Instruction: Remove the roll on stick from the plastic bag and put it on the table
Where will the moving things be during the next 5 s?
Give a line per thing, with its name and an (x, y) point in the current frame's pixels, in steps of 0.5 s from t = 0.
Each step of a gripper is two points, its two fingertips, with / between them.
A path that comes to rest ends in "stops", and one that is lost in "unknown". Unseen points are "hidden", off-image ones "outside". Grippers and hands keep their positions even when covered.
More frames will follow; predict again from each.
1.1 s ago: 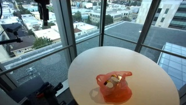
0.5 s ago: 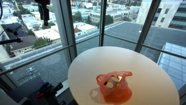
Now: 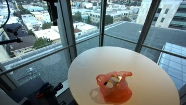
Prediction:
gripper: (55, 26)/(53, 22) (70, 26)/(69, 23) (85, 34)/(83, 29) (91, 46)/(90, 39) (92, 44)/(90, 37) (100, 51)/(99, 43) (109, 66)/(109, 56) (113, 81)/(114, 70) (114, 87)/(116, 76) (114, 85)/(116, 75) (113, 83)/(114, 77)

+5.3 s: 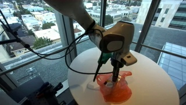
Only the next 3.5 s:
white roll-on stick: (114, 84) (111, 74) (108, 64) (102, 63) (97, 64) (97, 71) (98, 73) (98, 73)
gripper: (114, 81)/(114, 78) (112, 75)/(112, 71) (108, 61)/(108, 58) (101, 54)/(101, 51) (97, 61)/(97, 59) (97, 69)/(97, 67) (98, 70)/(98, 66) (98, 63)/(97, 56)

